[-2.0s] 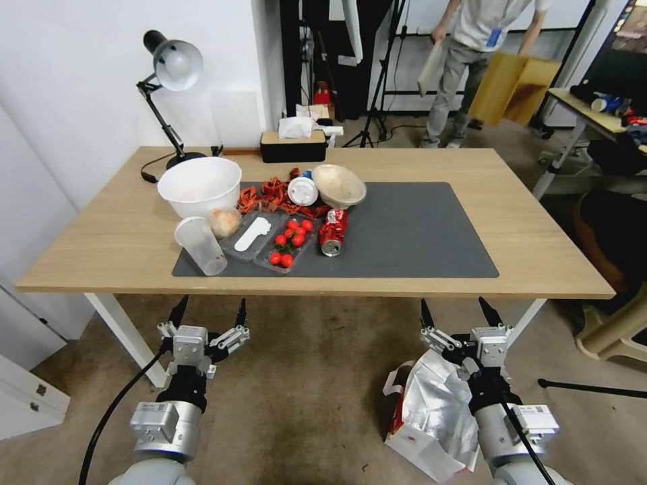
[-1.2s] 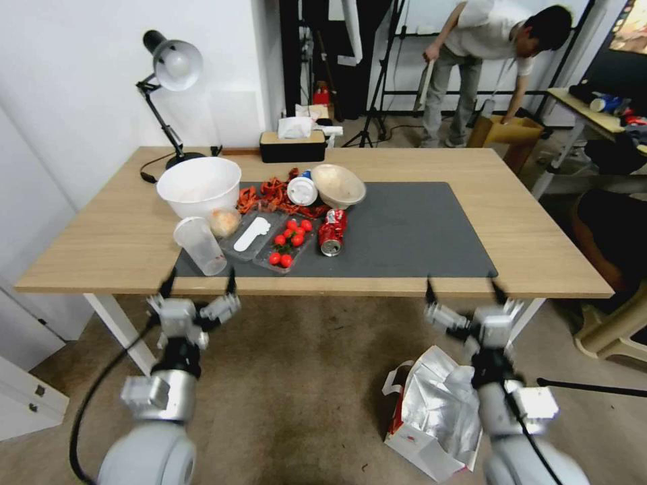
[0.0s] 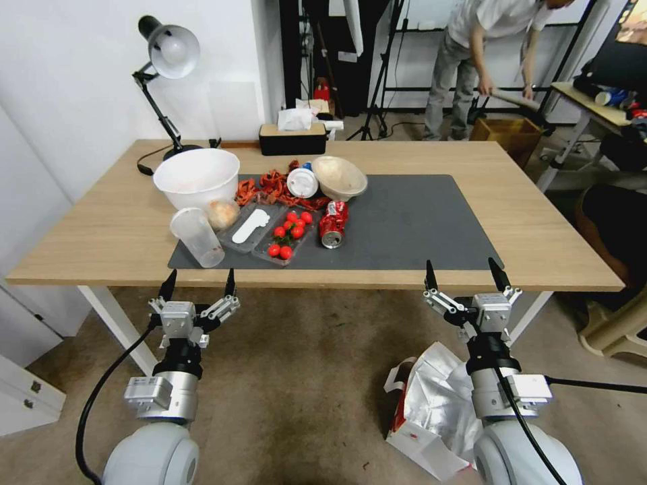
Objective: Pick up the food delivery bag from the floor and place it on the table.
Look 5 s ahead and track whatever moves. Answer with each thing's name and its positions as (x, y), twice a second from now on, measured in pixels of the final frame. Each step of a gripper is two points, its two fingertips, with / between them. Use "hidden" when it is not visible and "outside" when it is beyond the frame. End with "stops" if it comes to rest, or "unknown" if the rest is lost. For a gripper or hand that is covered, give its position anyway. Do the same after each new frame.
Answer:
red and white food delivery bag: (436, 413) (438, 411) (440, 409) (442, 406) (445, 403) (447, 401) (450, 399) (453, 398) (456, 395) (459, 393) (461, 390)
robot's left gripper: (178, 270)/(233, 269) (182, 271)/(237, 271) (184, 271)/(238, 272) (184, 269)/(238, 272) (188, 272)/(241, 275) (188, 272)/(241, 275) stops

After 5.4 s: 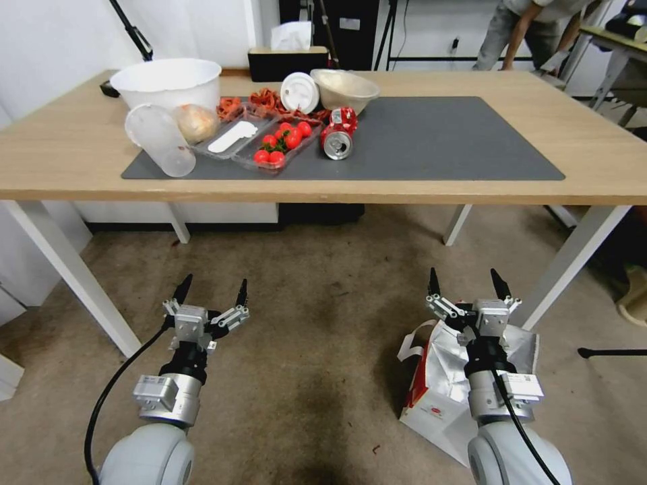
red and white food delivery bag: (464, 388) (468, 385) (472, 382) (476, 378) (479, 375) (481, 373) stops
robot's left gripper: (194, 275)/(246, 280) (196, 275)/(248, 281) (196, 275)/(248, 281) (195, 275)/(247, 281) (194, 277)/(247, 282) (194, 278)/(246, 283) (189, 273)/(241, 275) (171, 271)/(224, 270) (174, 282)/(225, 281) (174, 284)/(224, 283) (170, 288)/(222, 285)
robot's right gripper: (493, 270)/(434, 269) (496, 269)/(437, 268) (495, 271)/(436, 270) (493, 273)/(435, 272) (495, 273)/(436, 271) (495, 274)/(437, 272) (508, 273)/(449, 271) (560, 294)/(496, 286) (594, 323)/(531, 311) (597, 350)/(536, 334) (581, 359)/(526, 341)

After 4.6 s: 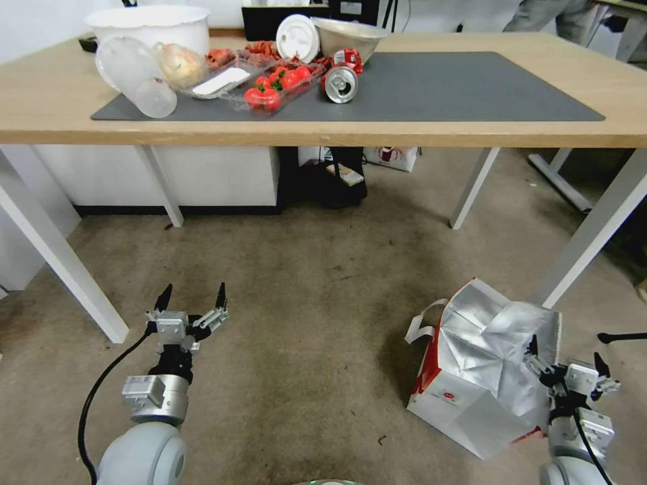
red and white food delivery bag: (483, 371) (483, 371) (483, 371) (482, 370) (471, 356) (435, 320) (406, 320) (402, 349) (404, 369) (407, 384) (408, 385)
robot's left gripper: (173, 284)/(224, 283) (170, 288)/(221, 285) (170, 287)/(221, 284) (169, 287)/(220, 284) (170, 289)/(221, 287) (168, 286)/(219, 284) (162, 280)/(214, 278) (158, 278)/(211, 275) (157, 275)/(210, 273) (161, 272)/(213, 270) (164, 274)/(216, 273)
robot's right gripper: (596, 353)/(536, 336) (577, 360)/(525, 342) (555, 355)/(533, 347) (542, 352)/(542, 352) (527, 327)/(527, 327) (477, 273)/(477, 273) (432, 261)/(432, 261) (404, 268)/(404, 269) (403, 281)/(403, 281) (410, 295)/(410, 295) (413, 299)/(413, 300)

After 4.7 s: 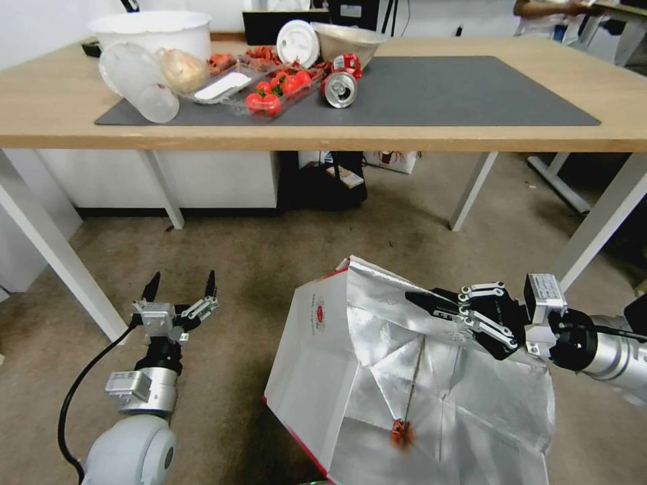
robot's left gripper: (162, 274)/(214, 273) (164, 274)/(216, 273) (164, 275)/(216, 275) (165, 276)/(217, 275) (168, 276)/(219, 276) (168, 277)/(219, 277) (173, 280)/(224, 282) stops
robot's right gripper: (411, 298)/(411, 299) (416, 298)/(416, 299) (419, 296)/(419, 297) (422, 289)/(422, 289) stops

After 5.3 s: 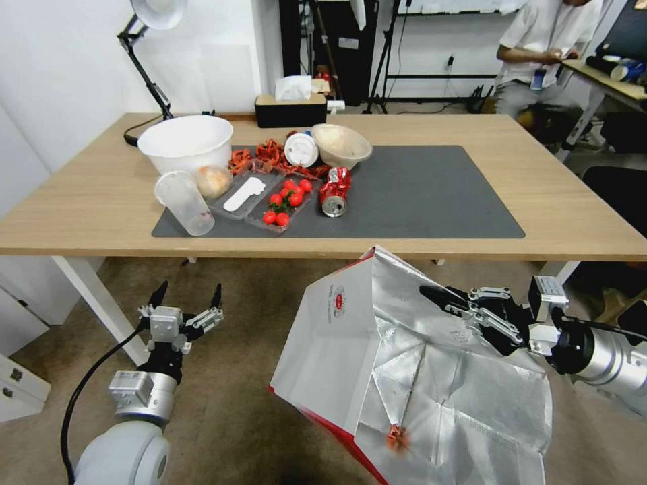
red and white food delivery bag: (409, 377) (408, 378) (407, 380) (406, 381) (406, 381) (406, 381) (404, 372) (402, 357) (400, 342) (412, 255) (439, 217)
robot's left gripper: (169, 282)/(220, 284) (165, 280)/(217, 283) (169, 281)/(220, 285) (171, 282)/(222, 285) (173, 283)/(224, 286) (172, 283)/(223, 287) (174, 282)/(225, 286) (176, 280)/(227, 284) (176, 282)/(227, 285) (186, 281)/(235, 286) (194, 282)/(243, 289)
robot's right gripper: (425, 291)/(425, 292) (423, 296)/(423, 297) (422, 298)/(422, 298) (422, 296)/(422, 296) (422, 295)/(422, 296) (422, 296)/(422, 296) (422, 296)/(422, 297) (422, 296)/(422, 296) (430, 252)/(430, 252) (472, 168)/(472, 168) (515, 144)/(515, 144)

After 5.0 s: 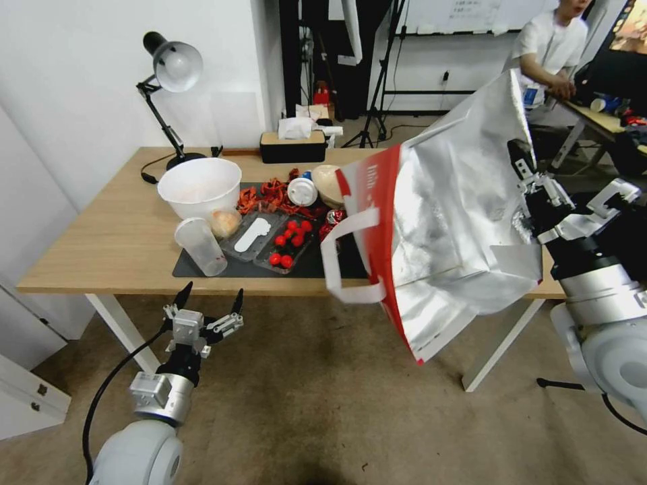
red and white food delivery bag: (439, 217) (457, 205) (448, 199) (440, 193) stops
robot's left gripper: (194, 282)/(243, 289) (196, 284)/(245, 291) (199, 285)/(247, 292) (199, 285)/(246, 292) (199, 286)/(247, 293) (195, 284)/(244, 290) (189, 288)/(237, 293) (187, 290)/(235, 295) stops
robot's right gripper: (515, 144)/(515, 144) (537, 153)/(537, 152) (542, 155)/(537, 151) (550, 159)/(531, 145) (554, 158)/(527, 142) (544, 176)/(498, 174) (504, 231)/(454, 237) (485, 278)/(438, 281) (485, 281)/(438, 283) (491, 282)/(443, 283) (492, 282)/(444, 283)

